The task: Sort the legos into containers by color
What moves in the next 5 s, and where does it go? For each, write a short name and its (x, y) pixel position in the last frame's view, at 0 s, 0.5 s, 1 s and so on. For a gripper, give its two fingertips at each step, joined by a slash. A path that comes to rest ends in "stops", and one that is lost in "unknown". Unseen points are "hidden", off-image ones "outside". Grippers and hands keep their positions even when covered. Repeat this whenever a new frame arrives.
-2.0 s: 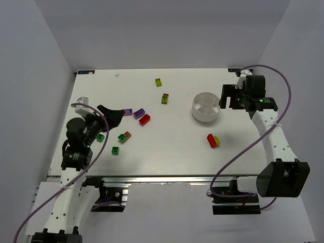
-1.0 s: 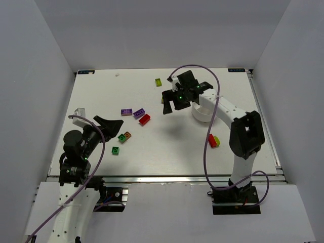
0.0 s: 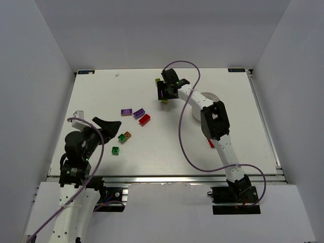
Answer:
flat orange brick: hidden hidden (166, 98) (172, 115) (167, 124) (165, 131) stops
small lime brick: (165, 100) (167, 99) hidden (177, 117) (172, 124) (171, 131) (171, 130) (171, 130) (170, 130) (169, 129) (179, 123)
robot's left gripper: (111, 127)/(120, 121) (114, 127)/(121, 121) (125, 122)/(130, 116) (150, 125)/(155, 121) (159, 125)/(165, 122) (164, 126)/(167, 125) (164, 126)/(167, 125) (164, 126)/(165, 126) (164, 127)/(165, 126) (162, 126)/(164, 125) (158, 128)/(160, 128)
robot's right gripper: (160, 99)/(170, 98) (165, 99)/(170, 98) (167, 102)/(170, 99) (174, 120)/(175, 114) (170, 129)/(170, 123) (168, 135)/(168, 128) (168, 133)/(168, 127) (168, 133)/(168, 127) (167, 134)/(168, 123) (168, 132)/(168, 126) (174, 124)/(175, 118)

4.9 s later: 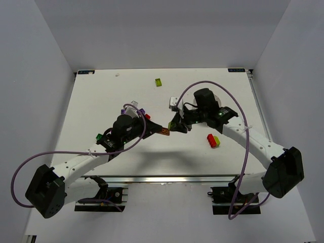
flat orange brick: (164, 131) (161, 133) (160, 133) (160, 133) (162, 132) (172, 119) (185, 105) (196, 93) (196, 100) (196, 104) (196, 104)
small lime brick: (172, 126) (223, 104) (222, 101) (219, 101) (216, 108) (216, 109) (216, 109) (216, 109) (216, 109) (216, 109) hidden
robot's left gripper: (160, 127)/(161, 127) (157, 129)/(159, 128) (157, 130)/(159, 129) (157, 129)/(158, 129) (157, 130)/(159, 129) (157, 130)/(159, 129) (174, 107)/(176, 107) (190, 92)/(192, 91) (194, 90)/(195, 89) (194, 96)/(199, 95) (193, 94)/(193, 94)
robot's right gripper: (170, 128)/(171, 123) (203, 105)/(207, 102) (221, 99)/(225, 101) (219, 98)/(223, 100) (216, 98)/(220, 100) (216, 99)/(221, 101) (218, 94)/(218, 94) (218, 105)/(218, 105) (218, 106)/(218, 105) (218, 107)/(219, 105) (216, 114)/(220, 109)

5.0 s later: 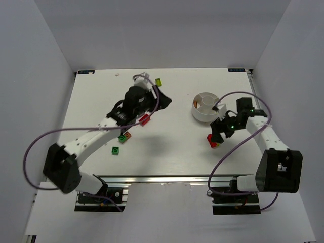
long red brick: (212, 141) (212, 141) (210, 141) (209, 141) (203, 138) (187, 130) (182, 130) (182, 130) (168, 137) (165, 141) (166, 144)
rounded lime brick: (216, 141) (216, 141) hidden hidden hidden hidden hidden hidden (170, 137) (169, 140) (169, 142)
robot's left gripper: (162, 102)/(171, 100) (147, 126)/(155, 122) (147, 128)/(154, 124) (153, 128)/(160, 123) (164, 130)/(170, 125) (172, 128)/(178, 123) (176, 129)/(182, 125) (179, 129)/(182, 127) (173, 130)/(177, 130) (163, 136)/(166, 140) (164, 140)/(167, 145)
robot's right gripper: (211, 140)/(219, 132) (210, 143)/(222, 136) (209, 145)/(220, 139) (210, 145)/(217, 141) (204, 138)/(209, 133) (188, 134)/(191, 127) (182, 133)/(185, 126) (182, 134)/(185, 126) (184, 141)/(187, 126) (182, 146)/(179, 132) (172, 147)/(168, 135)

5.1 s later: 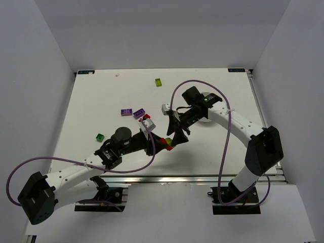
long red brick: (166, 144) (166, 143) (166, 143) (165, 141) (166, 138) (166, 136) (166, 135) (166, 135) (166, 134) (167, 134) (171, 129)
rounded lime brick: (170, 142) (173, 139) (180, 130) (208, 115) (224, 108) (225, 110) (224, 109) (224, 105) (220, 100) (218, 104) (217, 105)
robot's left gripper: (164, 140)/(168, 145) (165, 139)/(168, 144) (164, 139)/(167, 143) (163, 138)/(167, 142) (163, 134)/(167, 138) (163, 132)/(167, 135) (163, 132)/(167, 135) (163, 131)/(167, 134) (162, 131)/(167, 134) (164, 131)/(168, 133) (168, 126)/(172, 128)
robot's right gripper: (170, 145)/(167, 136) (170, 144)/(168, 139) (177, 133)/(175, 128) (206, 113)/(209, 109) (221, 108)/(225, 105) (221, 110)/(225, 107) (220, 110)/(224, 107) (223, 100)/(227, 98) (218, 97)/(222, 98) (217, 100)/(221, 101) (216, 100)/(222, 102)

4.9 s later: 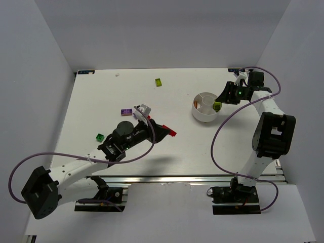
long red brick: (169, 131) (176, 125) (194, 115) (206, 109) (205, 111) (208, 112) (209, 112) hidden hidden hidden (209, 112)
red brick: (144, 119) (144, 119) hidden hidden hidden hidden (144, 119) (144, 119) (144, 119) (145, 120) (154, 116)
robot's left gripper: (166, 127)/(170, 130) (172, 121)/(177, 124) (197, 107)/(201, 109) (203, 105)/(208, 106) (200, 105)/(207, 106) (196, 103)/(196, 103) (146, 114)/(156, 112) (143, 117)/(153, 120) (141, 115)/(151, 119) (142, 117)/(149, 120) (153, 118)/(157, 118)
robot's right gripper: (216, 100)/(221, 101) (216, 99)/(224, 100) (230, 92)/(231, 91) (227, 99)/(227, 98) (226, 99)/(228, 98) (223, 100)/(230, 95) (210, 103)/(211, 101) (203, 113)/(205, 104) stops

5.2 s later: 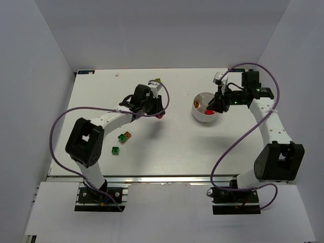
red brick: (160, 114) (184, 106) (206, 99) (208, 102) (207, 105) (206, 107) (203, 108) hidden hidden (203, 108) (203, 108)
robot's left gripper: (161, 112)/(165, 113) (201, 105)/(203, 106) (209, 100)/(211, 102) (209, 104)/(211, 106) (206, 105)/(209, 109) (205, 102)/(209, 108) (190, 90)/(190, 90) (131, 121)/(142, 118) (124, 134)/(126, 132) (113, 129)/(116, 126) (111, 131)/(115, 128)
robot's right gripper: (207, 108)/(208, 104) (222, 96)/(222, 96) (224, 96)/(224, 95) (225, 95)/(226, 95) (225, 95)/(226, 95) (225, 96)/(226, 95) (205, 115)/(207, 108) (160, 125)/(161, 112) (146, 129)/(139, 116) (130, 141)/(125, 130) (129, 142)/(124, 132)

